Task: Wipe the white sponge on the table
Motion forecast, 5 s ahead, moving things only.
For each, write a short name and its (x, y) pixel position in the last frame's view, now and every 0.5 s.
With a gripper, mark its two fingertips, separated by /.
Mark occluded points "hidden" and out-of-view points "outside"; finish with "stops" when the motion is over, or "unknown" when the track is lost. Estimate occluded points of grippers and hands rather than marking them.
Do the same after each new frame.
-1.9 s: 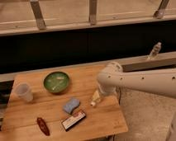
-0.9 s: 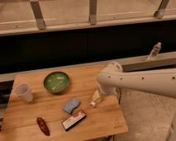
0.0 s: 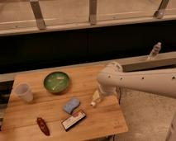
robot's right gripper: (111, 96)/(93, 102) (111, 95)/(94, 101) (98, 91)/(82, 100) (90, 91)/(75, 102) (94, 94)/(79, 105) (86, 95)/(72, 105) (78, 93)/(65, 104) (79, 95)/(66, 105) (80, 98)/(67, 108) (77, 102)/(71, 106) (74, 103)/(74, 103)

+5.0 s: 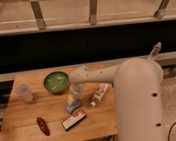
pale blue sponge: (73, 106) (78, 107) (83, 100) (72, 95) (65, 107) (67, 114) (78, 104) (85, 91) (79, 91) (71, 100) (70, 110)
black eraser with white and red label: (74, 120) (74, 120) (74, 120) (74, 120) (74, 120) (75, 120) (79, 119) (79, 119) (79, 119) (79, 119) (80, 120)
robot's right gripper: (74, 103)/(74, 103) (82, 103)/(81, 103) (87, 96)/(86, 97) (77, 91)/(76, 91) (69, 101)/(69, 102) (72, 110)/(71, 110) (82, 101)/(82, 101) (89, 88)/(88, 89) (83, 85)/(82, 86) (75, 96)/(74, 97) (72, 110)/(71, 111)

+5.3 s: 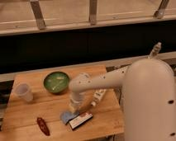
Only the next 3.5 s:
pale blue sponge: (69, 116) (80, 106) (83, 92) (77, 91) (70, 103) (68, 107) (67, 110) (66, 113)
black eraser with white and red label: (81, 120) (86, 117) stops
robot's right gripper: (74, 112)/(73, 113) (83, 102)/(83, 103) (87, 89)/(86, 89) (82, 87)/(81, 88) (74, 97)/(73, 98) (71, 108)/(70, 110) (74, 105)/(66, 113) (76, 102)/(64, 115)

